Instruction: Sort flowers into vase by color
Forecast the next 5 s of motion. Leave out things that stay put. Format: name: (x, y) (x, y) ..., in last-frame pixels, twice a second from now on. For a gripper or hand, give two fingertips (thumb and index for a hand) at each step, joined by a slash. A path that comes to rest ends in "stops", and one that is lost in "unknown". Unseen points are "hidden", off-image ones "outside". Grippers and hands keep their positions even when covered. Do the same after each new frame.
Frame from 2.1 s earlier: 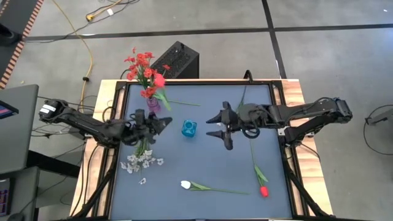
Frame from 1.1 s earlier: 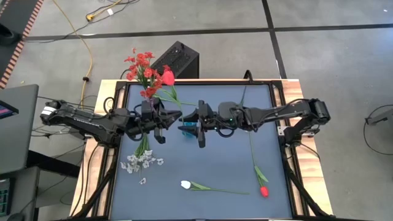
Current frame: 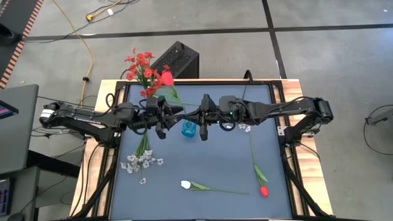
red tulip: (174, 93) (171, 97) (171, 99) (164, 97) (153, 92) (127, 84) (124, 83) (128, 84) (131, 82) (130, 81) (134, 82)
robot's left gripper: (184, 108)/(185, 115) (184, 105)/(185, 112) (184, 105)/(184, 111) (184, 109)/(184, 110) (168, 105)/(168, 105) (135, 90)/(135, 90) (131, 85)/(131, 85) (136, 85)/(136, 85) (139, 82)/(139, 82) (139, 80)/(139, 80) (141, 83)/(141, 83)
robot's right gripper: (183, 118)/(184, 117) (184, 119)/(185, 119) (185, 121)/(185, 121) (185, 123)/(186, 118) (190, 121)/(191, 112) (194, 112)/(196, 103) stops

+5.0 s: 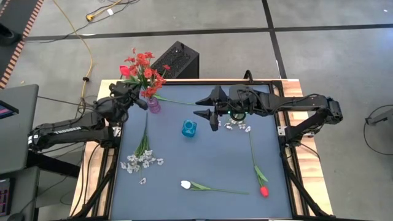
red tulip: (134, 82) (141, 86) (145, 83) stops
red tulip: (259, 171) (259, 171) (259, 171) (259, 171) (259, 171) (259, 171) (259, 171) (259, 171) (258, 171) (256, 171) (248, 168)
robot's left gripper: (141, 83)/(141, 83) (146, 89)/(146, 89) (149, 93)/(149, 93) (150, 97)/(153, 99) (151, 108)/(155, 111) (163, 129)/(164, 133) (164, 132)/(165, 137) (165, 130)/(165, 135) (164, 128)/(165, 132) (164, 125)/(165, 129) (164, 124)/(165, 128)
robot's right gripper: (194, 113)/(196, 104) (194, 115)/(196, 106) (194, 118)/(196, 109) (197, 124)/(199, 115) (210, 139)/(210, 130) (232, 151)/(228, 142) (256, 160)/(247, 157) (257, 163)/(250, 162) (258, 163)/(251, 163) (255, 164)/(255, 164) (250, 159)/(250, 159)

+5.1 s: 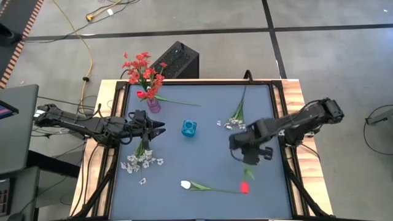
red tulip: (146, 81) (146, 81) (146, 81) (146, 81) (146, 81) (146, 81) (146, 81) (146, 81) (147, 82) (146, 84) (140, 91)
red tulip: (247, 167) (207, 127) (180, 99) (175, 81) (176, 63) (168, 64) (166, 65) (163, 69) (160, 73) (158, 77) (156, 79)
bunch of red flowers: (144, 75) (144, 75) (144, 75) (144, 75) (144, 75) (144, 75) (144, 75) (145, 76) (145, 77) (144, 78) (137, 84)
robot's left gripper: (165, 125)/(166, 130) (165, 122)/(165, 128) (164, 120)/(164, 127) (156, 117)/(155, 126) (150, 118)/(148, 125) (152, 129)/(151, 135) stops
robot's right gripper: (247, 157)/(247, 157) (198, 130)/(198, 130) (174, 115)/(174, 115) (174, 88)/(174, 87) (171, 71)/(171, 71) (164, 70)/(164, 70) (164, 70)/(164, 70) (163, 72)/(163, 72) (160, 76)/(160, 76) (158, 80)/(158, 80) (153, 81)/(153, 81)

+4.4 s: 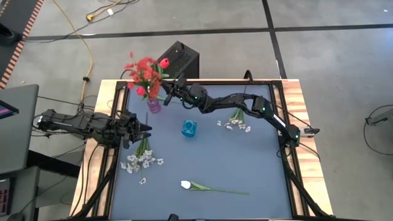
red tulip: (147, 82) (141, 90) (135, 97) (132, 102) (139, 96) (141, 95) (139, 96) (136, 95) (133, 94) stops
red tulip: (158, 76) (157, 79) (155, 81) (154, 84) (154, 84) (154, 86) (154, 87) (155, 87) stops
bunch of red flowers: (145, 77) (138, 83) (132, 88) (128, 91) (134, 86) (137, 83) stops
robot's right gripper: (159, 79)/(159, 79) (153, 81)/(153, 81) (153, 83)/(153, 83) (153, 86)/(153, 86) (154, 84)/(154, 84) (154, 85)/(154, 85) (155, 89)/(155, 89) (155, 90)/(155, 90) (153, 86)/(153, 86) (153, 88)/(154, 86) (156, 97)/(158, 92)

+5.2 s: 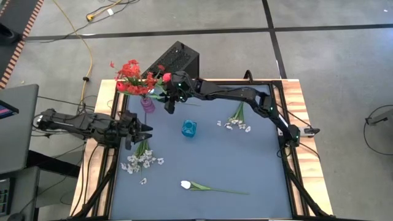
red tulip: (158, 88) (158, 87) (158, 87) (158, 87) (158, 87) (158, 87) (156, 86) (153, 85) (151, 86) (149, 88) (148, 90)
robot's left gripper: (153, 130)/(152, 136) (162, 107)/(166, 116) (162, 76)/(167, 86) (162, 75)/(165, 84) (168, 73)/(171, 82) (166, 73)/(168, 78) (160, 70)/(161, 71) (154, 72)/(155, 72) (150, 75)/(151, 75) (147, 79)/(147, 80) (145, 83)/(145, 83)
robot's right gripper: (158, 100)/(160, 95) (162, 97)/(164, 92) (162, 97)/(163, 92) (162, 97)/(163, 92) (162, 98)/(163, 93) (161, 99)/(163, 94) (167, 102)/(168, 97) (169, 105)/(170, 101) stops

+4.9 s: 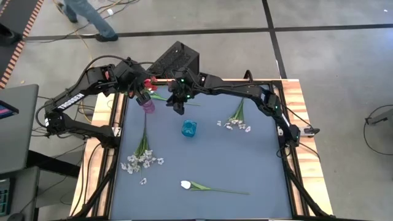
human hand: outside outside outside outside outside outside outside outside (270, 220)/(263, 209) (266, 220)/(259, 210) (262, 220)/(255, 211)
robot's left gripper: (144, 82)/(145, 83) (145, 82)/(146, 84) (145, 82)/(149, 90) (139, 90)/(142, 97) (148, 113)/(148, 121) (159, 136)/(159, 143) (164, 137)/(165, 144) (168, 129)/(170, 137) stops
robot's right gripper: (167, 105)/(167, 102) (167, 105)/(167, 102) (167, 105)/(167, 102) (172, 103)/(173, 100) (184, 93)/(185, 90) (196, 105)/(197, 102) (219, 104)/(220, 102) (228, 97)/(228, 95) (241, 102)/(239, 99) (243, 107)/(239, 101) (244, 112)/(241, 110)

